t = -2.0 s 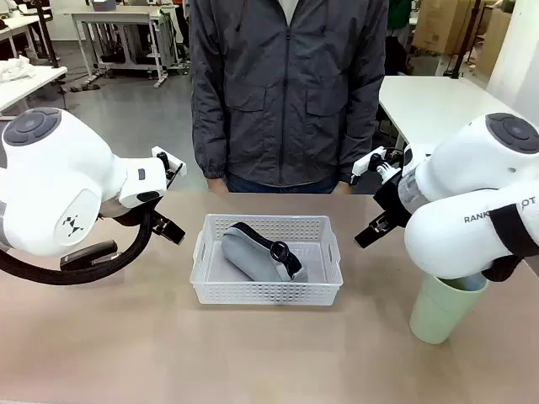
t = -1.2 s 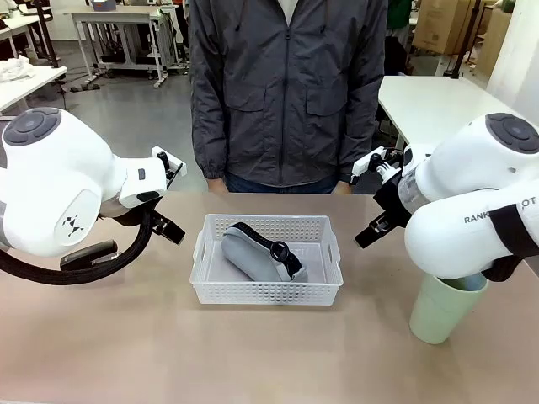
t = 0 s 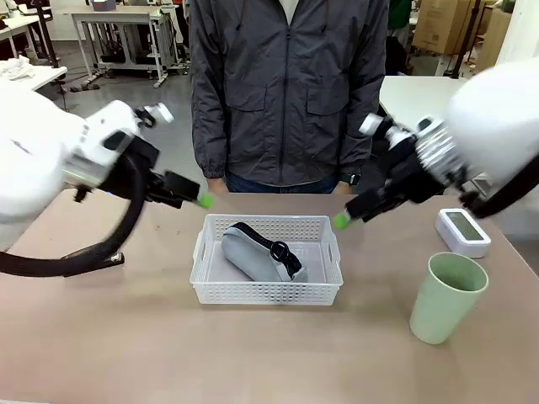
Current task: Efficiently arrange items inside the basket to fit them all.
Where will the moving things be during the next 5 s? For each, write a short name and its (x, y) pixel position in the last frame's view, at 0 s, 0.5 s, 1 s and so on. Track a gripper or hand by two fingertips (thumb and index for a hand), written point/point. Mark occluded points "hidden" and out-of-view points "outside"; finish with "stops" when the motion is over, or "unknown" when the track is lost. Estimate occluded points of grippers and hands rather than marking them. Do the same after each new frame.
gray pouch with black zipper: (263, 255) (263, 255) (263, 255) (276, 253) (297, 250) (306, 248) stops
hand on the left: (229, 200)/(223, 212) (230, 200)/(224, 212) (236, 193)/(231, 207) (257, 192)/(252, 208) (287, 196)/(282, 213) (298, 204)/(294, 220) (296, 213)/(294, 230) (276, 186)/(275, 197) (220, 194)/(215, 205) (207, 199)/(202, 211) (200, 199)/(195, 211)
hand on the right: (330, 200)/(334, 213) (328, 198)/(332, 210) (298, 204)/(307, 213) (291, 209)/(304, 219) (298, 215)/(316, 227) (302, 218)/(323, 229) (304, 220)/(327, 229) (306, 186)/(317, 193) (315, 194)/(321, 205) (304, 198)/(309, 211) (306, 199)/(311, 212)
robot's left gripper: (209, 209)/(181, 206) (124, 120)/(120, 148) outside/(8, 129) (26, 140)/(31, 176) (19, 136)/(22, 170) stops
robot's right gripper: (364, 223)/(337, 229) (433, 182)/(442, 162) outside outside outside outside outside outside outside (520, 203)/(489, 200) (528, 205)/(495, 210)

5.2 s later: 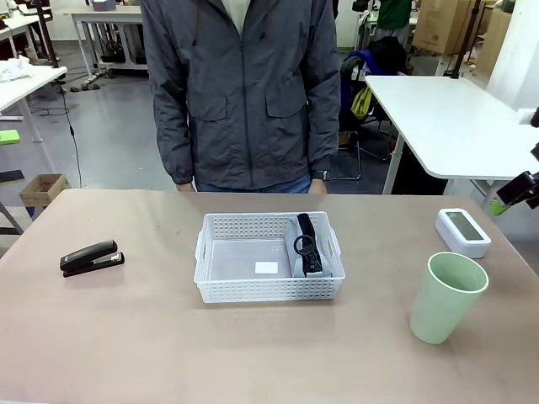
white digital clock: (462, 232) (462, 232) (462, 232) (462, 232) (462, 232) (462, 232) (462, 232) (463, 232) (463, 231) (464, 230) (453, 181)
hand on the left: (197, 199)/(192, 211) (204, 199)/(199, 211) (220, 199)/(215, 211) (223, 199)/(217, 210) stops
hand on the right: (307, 199)/(312, 212) (314, 199)/(319, 212) (328, 199)/(332, 212) stops
robot's right gripper: (529, 205)/(495, 209) (505, 209)/(472, 212) (478, 219)/(446, 222) (479, 215)/(447, 221) (477, 221)/(445, 226) (476, 232)/(444, 235) (474, 234)/(442, 235) (466, 238)/(448, 239) (467, 237)/(447, 238) (473, 233)/(446, 233) (466, 193)/(440, 179)

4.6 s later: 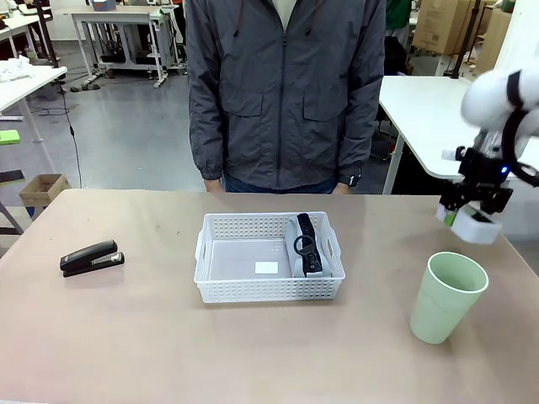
white digital clock: (468, 221) (449, 172) (387, 178) (354, 186) (322, 194) (290, 202) (253, 247) (246, 256) stops
robot's right gripper: (476, 228)/(449, 226) (453, 188)/(430, 170) (388, 194)/(371, 171) (360, 202)/(343, 186) (359, 200)/(341, 185) (299, 203)/(269, 204) (255, 245)/(228, 257) (254, 250)/(232, 267) (255, 252)/(234, 269) stops

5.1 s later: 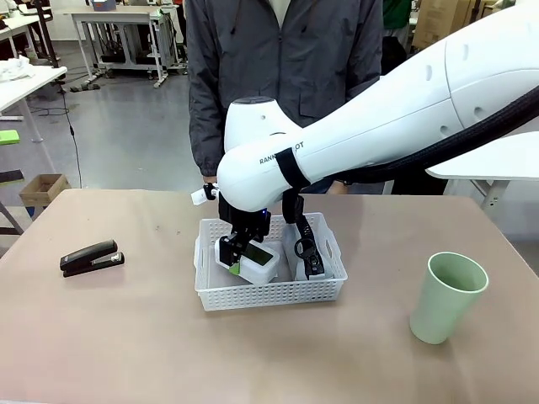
white digital clock: (247, 259) (246, 261) (246, 263) (246, 263) (248, 262) (269, 257) (282, 254) stops
hand on the left: (224, 198)/(219, 210) (221, 198)/(216, 210) (216, 196)/(211, 207) (223, 180)/(221, 190) (241, 220)/(233, 240) (261, 239)/(257, 262) (264, 205)/(263, 219) (252, 177)/(247, 184) (232, 187)/(227, 197) (217, 195)/(212, 208) (226, 196)/(221, 208)
hand on the right: (325, 199)/(329, 211) (322, 199)/(327, 211) (317, 197)/(321, 209) (283, 169)/(282, 179) (266, 207)/(271, 228) (260, 216)/(276, 252) (287, 183)/(293, 211) (316, 166)/(310, 180) (317, 183)/(317, 196) (320, 196)/(324, 209) (327, 197)/(332, 210)
robot's left gripper: (20, 138)/(24, 173) (20, 138)/(24, 173) (20, 138)/(23, 173) (20, 138)/(23, 173) (20, 138)/(23, 173) (20, 138)/(24, 173) (20, 138)/(24, 173) (20, 138)/(24, 173) (20, 138)/(24, 173) (20, 138)/(24, 173) (28, 148)/(28, 182)
robot's right gripper: (257, 253)/(232, 273) (257, 252)/(232, 273) (267, 227)/(239, 244) (324, 187)/(292, 181) (438, 176)/(439, 139) (496, 224)/(508, 184) (491, 227)/(502, 190) stops

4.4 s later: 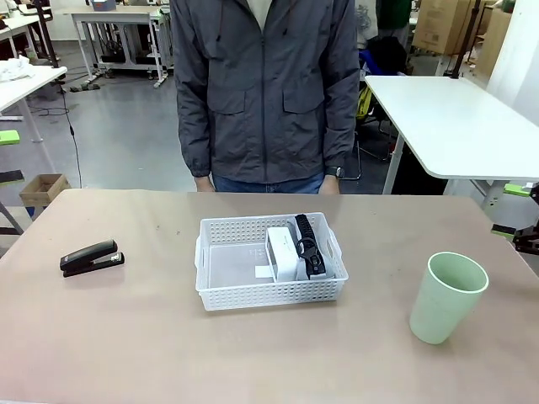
hand on the left: (216, 195)/(211, 208) (224, 196)/(219, 208) (232, 196)/(227, 209) (242, 196)/(237, 209) (254, 195)/(248, 208) (246, 194)/(240, 207) (238, 194)/(233, 206) stops
hand on the right: (318, 196)/(323, 209) (326, 197)/(330, 210) (333, 198)/(338, 211) (342, 199)/(346, 211) (353, 199)/(357, 212) (343, 199)/(347, 212) (333, 198)/(337, 211) (326, 197)/(331, 210) stops
robot's left gripper: (20, 138)/(24, 173) (22, 141)/(25, 175) (58, 189)/(31, 220) (83, 228)/(38, 239) (94, 238)/(51, 240) (94, 239)/(52, 241) (85, 260)/(64, 245) (65, 262)/(78, 232) (65, 262)/(79, 231) (67, 265)/(78, 236) (76, 276)/(87, 248)

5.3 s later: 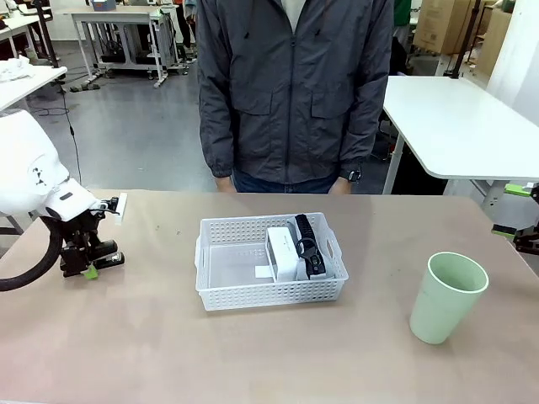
black stapler: (92, 258) (92, 258) (92, 258) (93, 256) (92, 255) (78, 234) (58, 205) (52, 198) (53, 198) (101, 212) (189, 236)
robot's left gripper: (90, 278)/(99, 250) (92, 279)/(100, 257) (99, 268)/(101, 262) (98, 269)/(102, 258) (98, 269)/(102, 258) (88, 248)/(92, 237) (64, 213)/(68, 202) (64, 214)/(69, 202) (63, 210)/(68, 198) (109, 224)/(109, 213) (206, 247)/(199, 237)

